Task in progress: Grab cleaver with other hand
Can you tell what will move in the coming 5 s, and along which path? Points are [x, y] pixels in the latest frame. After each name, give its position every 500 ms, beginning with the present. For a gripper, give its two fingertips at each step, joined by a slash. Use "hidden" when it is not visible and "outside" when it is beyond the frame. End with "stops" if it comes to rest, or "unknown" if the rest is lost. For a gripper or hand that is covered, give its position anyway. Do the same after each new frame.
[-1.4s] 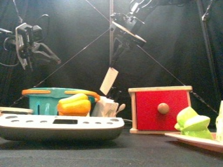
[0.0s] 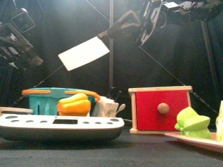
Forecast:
cleaver with black handle: [88, 51] [87, 54] [86, 56] [85, 58] [82, 62] [76, 72] [72, 78] [72, 81] [76, 73] [71, 70] [72, 69]
left gripper: [42, 62]/[38, 65] [60, 58]/[52, 44] [67, 56]/[60, 43] [65, 62]/[62, 56] [61, 69]/[63, 68] [53, 76]/[55, 75] [48, 82]/[50, 81] [50, 84]/[52, 82] [54, 74]/[56, 73] [49, 70]/[51, 69] [51, 69]/[53, 67]
right gripper: [106, 33]/[107, 37] [104, 37]/[105, 40] [102, 39]/[103, 42] [100, 40]/[102, 44] [99, 44]/[100, 47] [96, 55]/[98, 58] [93, 62]/[96, 66] [93, 66]/[96, 69] [98, 63]/[98, 67] [112, 59]/[111, 72] [113, 68]/[111, 80]

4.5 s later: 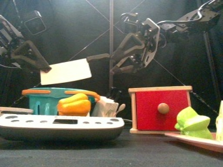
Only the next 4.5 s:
cleaver with black handle: [71, 70] [72, 69] [71, 70] [70, 73] [69, 74] [69, 75] [68, 76] [67, 77] stops
yellow bell pepper: [74, 105] [74, 105] [74, 105] [74, 105] [73, 105] [72, 105] [71, 105] [70, 105] [69, 105] [66, 106]
right gripper: [111, 59]/[111, 72] [113, 67]/[111, 80] [103, 80]/[103, 91] [87, 92]/[92, 101] [83, 92]/[90, 101] [80, 92]/[88, 101] [78, 92]/[89, 102] [78, 93]/[89, 102] [76, 96]/[88, 106] [70, 95]/[83, 106]

